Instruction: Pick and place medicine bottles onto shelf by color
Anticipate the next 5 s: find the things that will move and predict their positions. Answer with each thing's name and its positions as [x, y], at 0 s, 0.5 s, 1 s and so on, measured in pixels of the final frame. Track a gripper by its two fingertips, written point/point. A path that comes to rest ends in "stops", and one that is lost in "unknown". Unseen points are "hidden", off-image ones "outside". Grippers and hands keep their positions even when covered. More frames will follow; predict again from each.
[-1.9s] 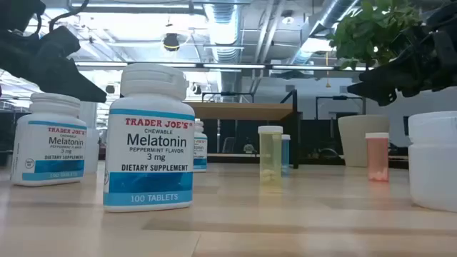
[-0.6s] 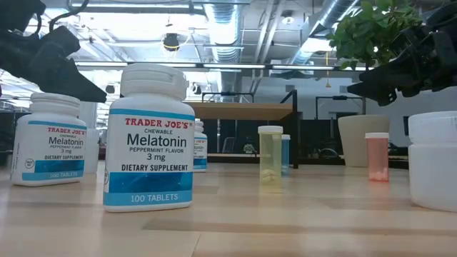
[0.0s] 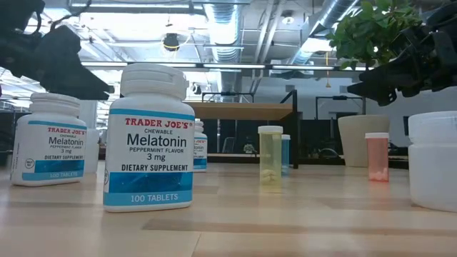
robot's left gripper: [108, 98]/[108, 91] [118, 74]/[120, 62] [127, 33]/[122, 18] [143, 30]/[139, 13] [145, 35]/[141, 17] [145, 35]/[141, 17] [145, 35]/[142, 17] [145, 35]/[142, 17] [146, 40]/[143, 23] stops
robot's right gripper: [359, 84]/[347, 95] [355, 87]/[345, 94] [348, 66]/[344, 91] outside/[354, 19] outside/[395, 8] outside outside outside outside outside outside

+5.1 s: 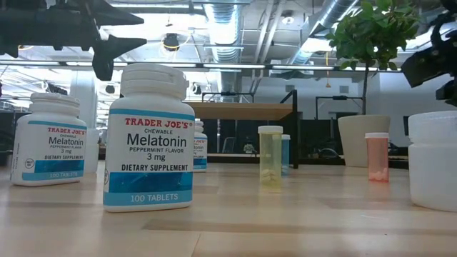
small white medicine bottle: hidden hidden [364, 55] [263, 48] [252, 71] [262, 95] stops
robot's left gripper: [146, 40]/[143, 22] [146, 40]/[143, 22] [145, 46]/[143, 29] [145, 48]/[143, 31] [145, 48]/[143, 31] [145, 48]/[143, 31] [145, 48]/[143, 31] [145, 48]/[143, 31] [145, 49]/[143, 33] [121, 74]/[115, 63] [93, 81]/[82, 67]
robot's right gripper: outside outside [316, 11]/[319, 24] [239, 37]/[245, 43] [246, 84]/[252, 87] [258, 94]/[264, 96] [256, 93]/[268, 97] [257, 63]/[268, 68] outside/[281, 6] outside outside/[361, 14]

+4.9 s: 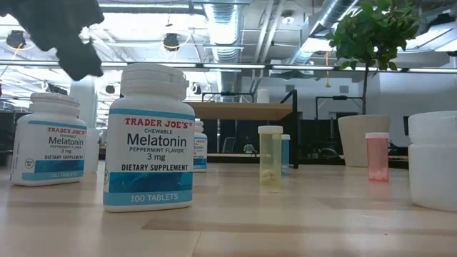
white medicine bottle: [86, 151] [86, 151] [85, 151] [85, 151] [110, 123] [171, 53] [212, 9] [222, 4] [230, 0] stops
robot's left gripper: [99, 74]/[89, 60] [79, 115]/[64, 104] [79, 144]/[60, 140] [93, 145]/[78, 142] [101, 127]/[98, 122] [189, 12]/[192, 4] [221, 5]/outside outside stops
robot's right gripper: outside/[348, 8] [390, 3]/[389, 23] outside/[388, 17] outside/[388, 17] outside/[388, 17] [368, 3]/[370, 21] outside outside/[245, 7] outside/[233, 1] outside/[227, 5] outside/[227, 1]

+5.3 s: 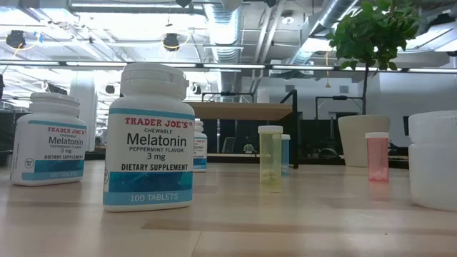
white medicine bottle: [230, 0] [229, 0] [235, 9] [266, 24] [271, 53] [261, 74] [259, 85] [257, 90] [255, 93] stops
robot's right gripper: outside/[227, 2] outside/[228, 1] [229, 4]/[232, 12] [266, 24]/[274, 25] [268, 55]/[276, 57] [250, 79]/[259, 80] [254, 87]/[262, 88] [249, 96]/[259, 97] [244, 95]/[260, 97] [249, 73]/[265, 76] [257, 8]/[269, 20]

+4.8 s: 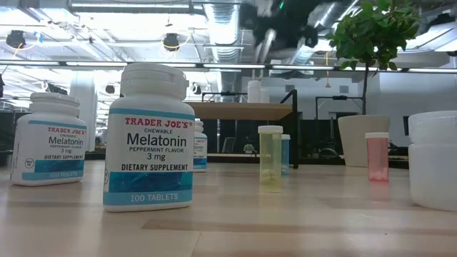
white medicine bottle: [441, 161] [441, 161] [441, 161] [441, 161] [440, 160] [447, 157] [402, 81] [286, 36] [281, 67] [276, 85] [273, 87]
robot's right gripper: [254, 44]/[269, 49] outside/[318, 16] outside/[433, 41] outside/[431, 118] [449, 145]/[417, 162] outside/[435, 156] [398, 65]/[389, 80] [283, 30]/[286, 38] [275, 64]/[281, 67] [270, 82]/[276, 85] [267, 83]/[273, 86]

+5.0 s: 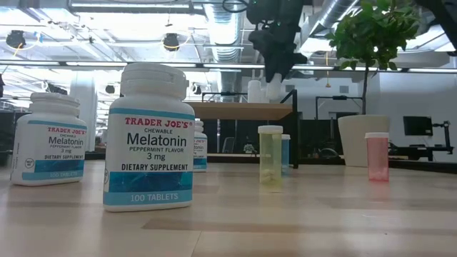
blue-labeled melatonin bottle: [193, 146] [193, 146] [193, 146] [193, 146] [193, 146] [193, 146] [193, 146] [193, 146] [193, 146] [198, 146] [203, 146]
robot's left gripper: outside outside outside outside outside [172, 1]/outside [168, 12]/outside [160, 61]/[166, 46] [158, 110]/[164, 99] [165, 137]/[171, 131] [194, 148]/[204, 146]
robot's right gripper: [267, 83]/[273, 86] [264, 82]/[273, 86] [265, 80]/[274, 84] [274, 42]/[282, 48] [317, 18]/[319, 27] [388, 55]/[384, 67] [374, 82]/[368, 99] [386, 18]/[378, 45] [400, 4]/[390, 30] [412, 21]/[402, 42] [414, 23]/[404, 44]

